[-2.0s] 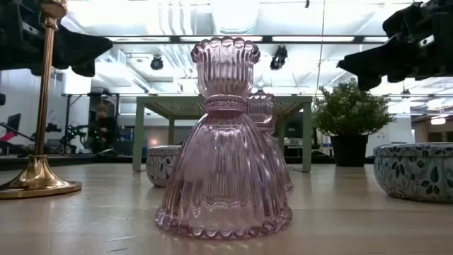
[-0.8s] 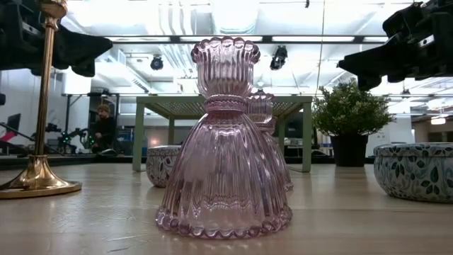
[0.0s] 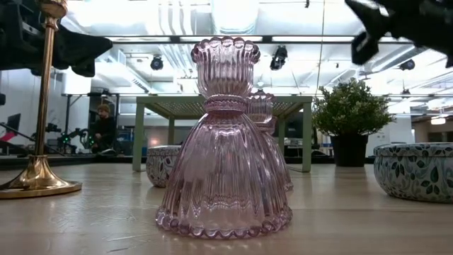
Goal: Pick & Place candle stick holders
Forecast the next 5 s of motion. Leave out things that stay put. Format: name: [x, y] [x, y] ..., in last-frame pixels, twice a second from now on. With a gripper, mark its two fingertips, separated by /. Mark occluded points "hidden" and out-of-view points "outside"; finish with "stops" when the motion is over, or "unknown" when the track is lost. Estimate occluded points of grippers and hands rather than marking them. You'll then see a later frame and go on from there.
pink glass candlestick holder: [257, 143] [257, 143] [257, 143] [257, 143] [262, 143] [267, 141] [266, 125] [274, 97] [259, 43] [255, 43] [263, 75]
robot's left gripper: [109, 43]/[107, 41] [109, 42]/[107, 41] [109, 43]/[107, 42] [111, 50]/[109, 49] stops
robot's right gripper: outside outside [302, 5]/[293, 14] [282, 76]/[266, 80] [277, 109]/[262, 108] [274, 111]/[268, 111] [274, 87]/[272, 88] [278, 58]/[277, 58] [264, 8]/[263, 8] [256, 22]/[256, 22] [265, 59]/[265, 59]

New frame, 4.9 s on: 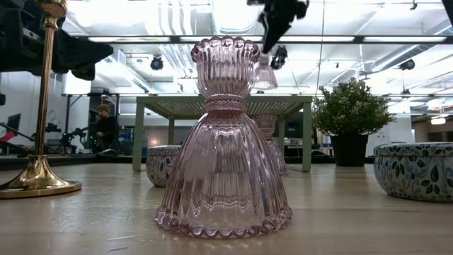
pink glass candlestick holder: [262, 72] [268, 89] [273, 93] stops
robot's right gripper: [265, 54]/[264, 54] [267, 75]/[267, 75] [273, 82]/[273, 82] [275, 79]/[275, 79] [274, 80]/[274, 80] [274, 81]/[273, 80] [275, 62]/[273, 62] [277, 46]/[272, 47] [275, 74]/[267, 73] [274, 98]/[266, 96] [271, 112]/[264, 109]

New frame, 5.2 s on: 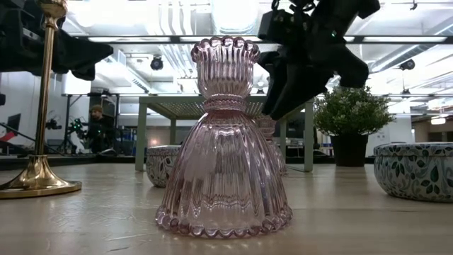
pink glass candlestick holder: [265, 146] [265, 146] [269, 145] [272, 145] [266, 108] [265, 52] [274, 54] [280, 75] [279, 82] [281, 87] [280, 88]
robot's right gripper: [272, 117]/[265, 114] [268, 116]/[262, 113] [278, 128]/[272, 125] [274, 123]/[273, 122] [269, 88]/[269, 88] [270, 19]/[270, 19] [280, 31]/[279, 31] [284, 62]/[284, 61] [281, 65]/[281, 64] [280, 70]/[280, 70] [281, 71]/[280, 70]

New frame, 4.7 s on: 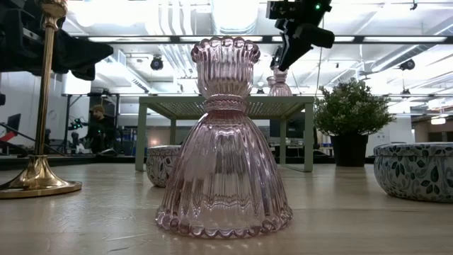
pink glass candlestick holder: [224, 139] [224, 139] [224, 139] [224, 139] [224, 139] [224, 139] [224, 139] [224, 139] [224, 139] [216, 138] [233, 135]
robot's right gripper: [280, 70]/[280, 70] [280, 71]/[280, 70] [278, 70]/[278, 70] [279, 71]/[278, 71] [279, 71]/[278, 71] [276, 70]/[275, 68] [269, 48]/[267, 47] [272, 13]/[267, 15] outside/[261, 2] [256, 49]/[220, 44] [267, 65]/[236, 60]

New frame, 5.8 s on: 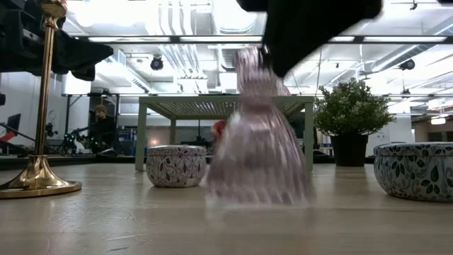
pink glass candlestick holder: [259, 129] [268, 107] [276, 86] [285, 64] [284, 71] [284, 77] stops
robot's right gripper: [272, 68]/[269, 68] outside [282, 14]/[282, 14] [289, 45]/[288, 45] [286, 52]/[285, 52] [286, 58]/[286, 58] [287, 62]/[286, 62] [286, 62]/[283, 61] [286, 57]/[282, 56] [284, 28]/[280, 28] outside/[295, 2]

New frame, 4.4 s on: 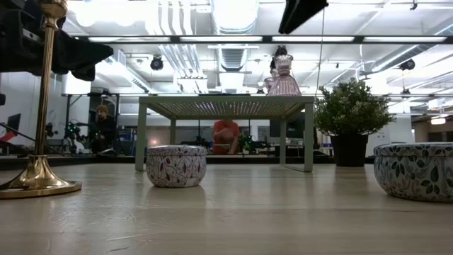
robot's right gripper: [285, 34]/[280, 33] [294, 5]/[290, 8] outside outside outside outside [397, 12]/[397, 12] [405, 54]/[405, 55] [411, 68]/[410, 68] [406, 68]/[405, 68] [406, 68]/[405, 68]

